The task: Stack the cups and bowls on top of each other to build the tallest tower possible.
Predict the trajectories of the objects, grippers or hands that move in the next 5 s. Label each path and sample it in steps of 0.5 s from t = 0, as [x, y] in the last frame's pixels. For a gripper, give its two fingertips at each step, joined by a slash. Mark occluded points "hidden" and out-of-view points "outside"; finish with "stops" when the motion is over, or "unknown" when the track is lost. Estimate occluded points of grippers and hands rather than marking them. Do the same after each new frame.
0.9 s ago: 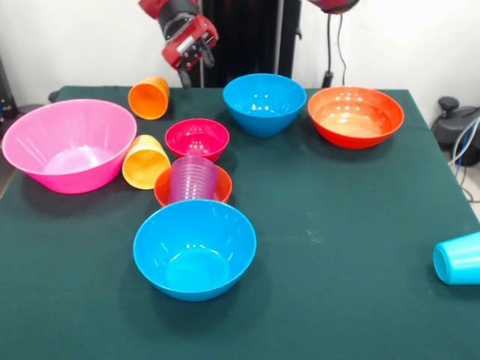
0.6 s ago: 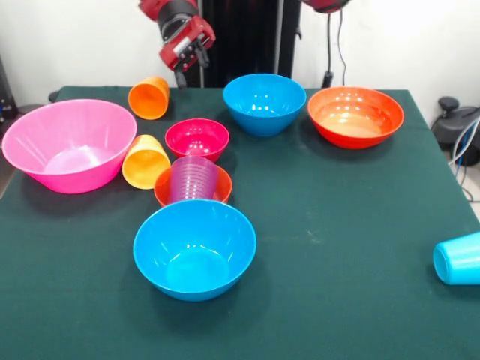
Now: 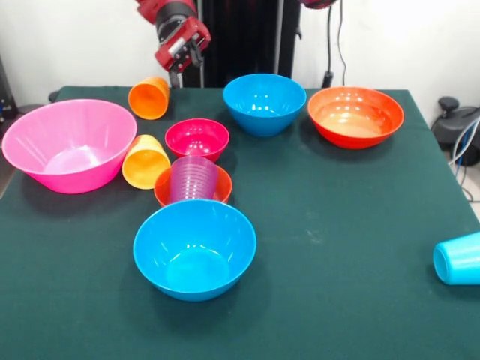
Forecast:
small magenta bowl: [197, 140] [197, 140] [197, 140] [197, 140] [198, 141] [201, 145] [208, 147] [212, 147] stops
gripper: [198, 62]/[181, 78] [204, 59]/[188, 75] [210, 67]/[192, 81] [199, 85]/[182, 96] [202, 104]/[186, 115] [204, 114]/[189, 125] [211, 114]/[196, 126] [215, 105]/[201, 117] [210, 88]/[195, 103] [201, 94]/[186, 110] [198, 122]/[184, 137]

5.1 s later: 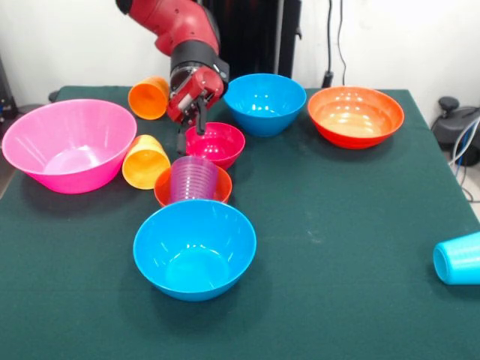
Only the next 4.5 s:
translucent purple cup: [193, 182] [193, 182] [193, 182] [193, 181] [195, 178] [177, 168] [166, 178] [177, 194] [185, 202] [191, 204]
gripper: [198, 128]/[183, 142] [201, 138]/[187, 152] [204, 144]/[190, 158] [210, 149]/[195, 164] [210, 146]/[194, 163] [198, 132]/[182, 152] [183, 127]/[166, 150] [192, 138]/[176, 164] [202, 144]/[187, 171] [187, 160]/[187, 160]

